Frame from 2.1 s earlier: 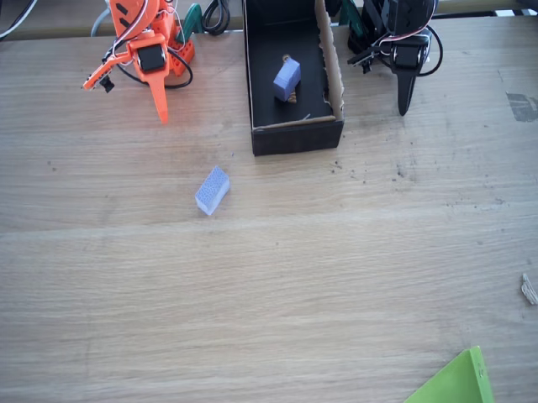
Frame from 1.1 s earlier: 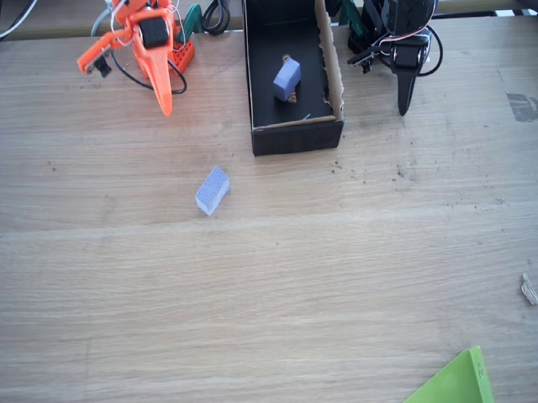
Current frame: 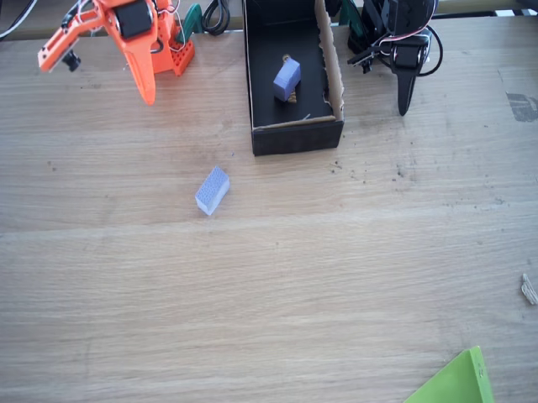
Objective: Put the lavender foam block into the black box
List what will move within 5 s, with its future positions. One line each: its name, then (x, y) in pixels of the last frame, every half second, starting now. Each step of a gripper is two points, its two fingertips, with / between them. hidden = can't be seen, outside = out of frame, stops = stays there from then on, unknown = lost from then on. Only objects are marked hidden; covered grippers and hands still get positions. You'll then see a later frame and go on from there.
left gripper: (149, 102)/(151, 105) (196, 81)/(199, 82) (198, 84)/(202, 84) (187, 128)/(191, 128) (189, 137)/(193, 138) (204, 129)/(211, 132) (207, 128)/(223, 138) (199, 121)/(230, 138) (204, 141)/(235, 159) (204, 161)/(231, 183) (199, 165)/(223, 190)

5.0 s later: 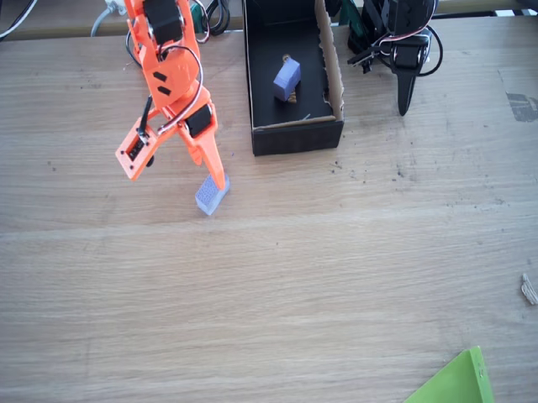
lavender foam block: (213, 191) (213, 191) (211, 188) (209, 186) (203, 81) (236, 66) (270, 51) (299, 49) (310, 98) stops
left gripper: (199, 165)/(223, 190) (202, 181)/(225, 207) (201, 183)/(218, 201) (201, 184)/(211, 196) (191, 77)/(207, 89) (226, 65)/(243, 69) (261, 52)/(279, 50) (289, 45)/(313, 34) (289, 57)/(334, 34) outside (129, 130)/(132, 133)

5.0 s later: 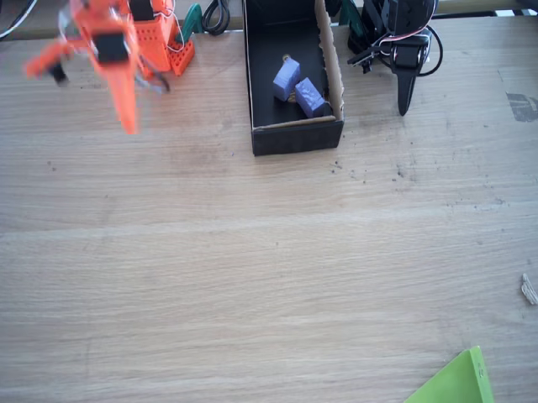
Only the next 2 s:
left gripper: (129, 130)/(132, 133) (159, 154)/(161, 157) (156, 133)/(158, 136) (159, 127)/(161, 130) (164, 123)/(165, 125)

